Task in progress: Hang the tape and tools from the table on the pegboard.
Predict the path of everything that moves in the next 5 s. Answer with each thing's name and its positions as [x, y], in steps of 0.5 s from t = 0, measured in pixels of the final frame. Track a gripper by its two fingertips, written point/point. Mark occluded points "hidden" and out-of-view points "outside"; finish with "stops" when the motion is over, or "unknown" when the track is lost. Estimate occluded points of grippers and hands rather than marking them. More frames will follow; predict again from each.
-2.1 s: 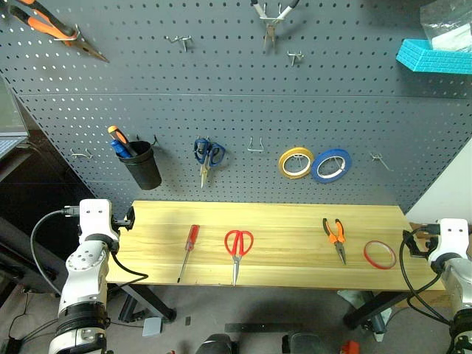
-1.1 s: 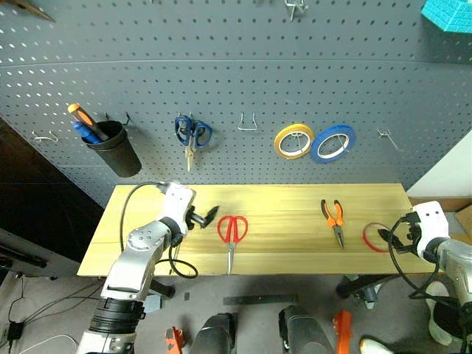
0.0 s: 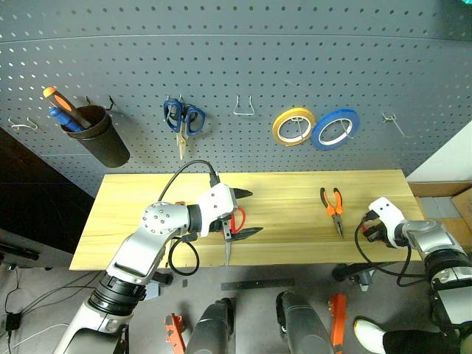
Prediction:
red tape roll: [377, 223] [379, 212] [409, 147] [391, 132] [368, 125] [365, 126] [361, 127] [360, 128] stops
orange and black pliers: [334, 209] [334, 210] [330, 207] [328, 206] [322, 204] [321, 204] [321, 204] [320, 204] hidden hidden hidden
red-handled scissors: [229, 230] [229, 230] [226, 231] [224, 232] [221, 232] stops
red-handled screwdriver: [174, 229] [175, 229] hidden hidden [167, 239] stops
left gripper: [253, 193]/[263, 228] [259, 184]/[269, 219] [272, 169]/[285, 205] [275, 164]/[289, 198] [240, 171]/[252, 203] [238, 174]/[249, 205] [234, 176]/[245, 207] [229, 178]/[240, 209] [226, 179]/[238, 209] [223, 180]/[235, 209] [218, 181]/[232, 209]
right gripper: [364, 233]/[382, 221] [372, 223]/[378, 219] [399, 161]/[405, 158] [376, 155]/[387, 152] [328, 201]/[359, 195] [319, 203]/[347, 198] [310, 205]/[336, 202] [305, 207]/[330, 204] [307, 205]/[326, 203] [309, 203]/[321, 201] [308, 197]/[321, 195]

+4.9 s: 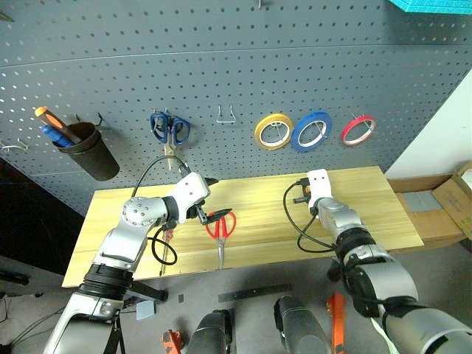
red tape roll: [358, 131] [358, 131] [360, 119] [365, 115] [371, 118] [378, 116] [374, 124] [373, 131] [374, 133] [376, 135] [381, 136]
orange and black pliers: hidden [319, 204] [317, 195] [318, 192] [317, 192] [305, 185] [263, 111] [233, 62] [233, 60] [233, 58] [242, 87]
red-handled scissors: [221, 235] [220, 234] [218, 228] [218, 225] [221, 224] [221, 223] [223, 226] [224, 228] [226, 228] [228, 228] [230, 228]
red-handled screwdriver: [166, 243] [166, 243] [162, 238] [161, 236] [164, 235] [164, 233] [167, 232] [171, 230] [173, 229] [175, 228] [177, 227]
left gripper: [219, 181]/[232, 209] [215, 180]/[231, 205] [213, 183]/[230, 206] [207, 181]/[224, 205] [203, 182]/[221, 206] [192, 176]/[214, 196] [179, 166]/[207, 182] [178, 157]/[207, 172] [183, 150]/[212, 166] [188, 143]/[217, 159] [190, 138]/[220, 155]
right gripper: [310, 199]/[319, 198] [299, 190]/[329, 187] [303, 192]/[329, 190] [307, 193]/[327, 191] [312, 194]/[322, 193] [302, 190]/[310, 188] [261, 126]/[271, 124] [231, 81]/[242, 78] [231, 77]/[241, 74] [230, 74]/[240, 71] [240, 101]/[249, 98]

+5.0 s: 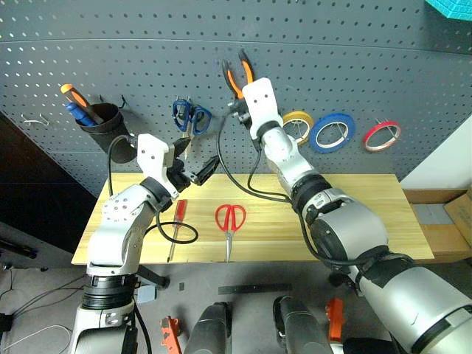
red tape roll: [381, 136] [381, 137] [380, 136] [368, 133] [368, 133] [366, 133] [364, 133] [367, 133] [369, 134] [377, 136] [372, 135]
orange and black pliers: [242, 87] [243, 102] [242, 108] [234, 108] [234, 108] [232, 109] [230, 110] [229, 109] [230, 109] stops
red-handled scissors: [230, 228] [230, 228] [229, 228] [226, 229] [226, 229] [222, 230] [218, 230] [201, 194] [163, 146] [169, 142] [176, 139]
left gripper: [190, 138]/[220, 155] [193, 137]/[222, 154] [196, 172]/[223, 182] [209, 232]/[237, 235] [215, 236]/[237, 237] [214, 236]/[226, 237] [209, 237]/[215, 238] [192, 201]/[198, 204] [150, 156]/[157, 159] [159, 152]/[166, 154] [163, 169]/[178, 171]
right gripper: [240, 101]/[249, 98] [236, 122]/[280, 113] [244, 170]/[274, 156] [249, 233]/[268, 205] [253, 240]/[270, 210] [253, 232]/[271, 205] [253, 223]/[273, 199] [253, 217]/[271, 185] [246, 208]/[261, 171] [238, 187]/[254, 149] [237, 199]/[255, 166]

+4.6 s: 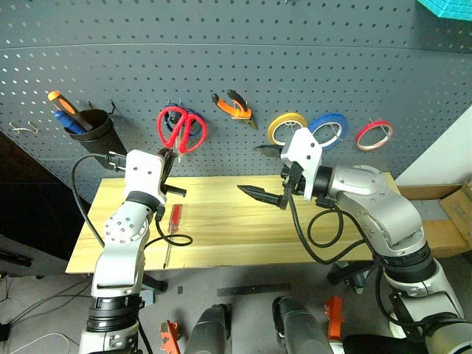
red tape roll: [374, 135] [372, 135] [370, 134] [369, 133] [370, 129] [370, 128] [370, 131] [366, 132] [358, 131] hidden [348, 133]
orange and black pliers: [235, 108] [233, 108] [232, 108] [229, 108] [226, 105] [226, 103] [229, 105] [226, 108] [220, 111] [220, 115] [214, 115]
red-handled scissors: [176, 141] [176, 139] [176, 137] [174, 134] [169, 132] [169, 131] [172, 132] [171, 133] [165, 137] [165, 140] [161, 141]
red-handled screwdriver: [172, 232] [171, 232] [171, 232] [169, 232] [164, 228] [142, 185] [80, 78] [46, 55] [31, 48] [49, 56] [46, 62]
left gripper: [166, 149]/[173, 151] [163, 174]/[179, 175] [159, 199]/[185, 200] [155, 218]/[178, 217] [161, 217]/[168, 217] [137, 177]/[148, 176] [68, 71]/[87, 68] [28, 41]/[48, 37] [13, 32]/[32, 28] [37, 45]/[54, 41] [35, 51]/[50, 46]
right gripper: [237, 186]/[254, 148] [237, 202]/[256, 170] [237, 218]/[258, 192] [227, 228]/[251, 203] [224, 221]/[245, 194] [225, 199]/[245, 166] [209, 152]/[231, 112] [182, 108]/[211, 74] [172, 117]/[198, 78] [165, 136]/[183, 91] [167, 137]/[186, 92]

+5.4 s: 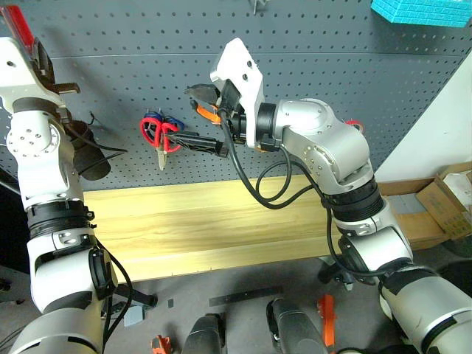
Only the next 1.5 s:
orange and black pliers: [212, 115] [212, 115] [214, 120] [213, 125]
red-handled scissors: [160, 141] [160, 141] [162, 145] [163, 150]
red-handled screwdriver: [35, 54] [49, 88] hidden hidden
left gripper: [22, 44]/[38, 38] [38, 80]/[52, 74] [68, 69]/[105, 70] [127, 112]/[166, 117]
right gripper: [166, 135]/[184, 91] [166, 134]/[185, 91] [179, 140]/[198, 98] [201, 148]/[221, 108]

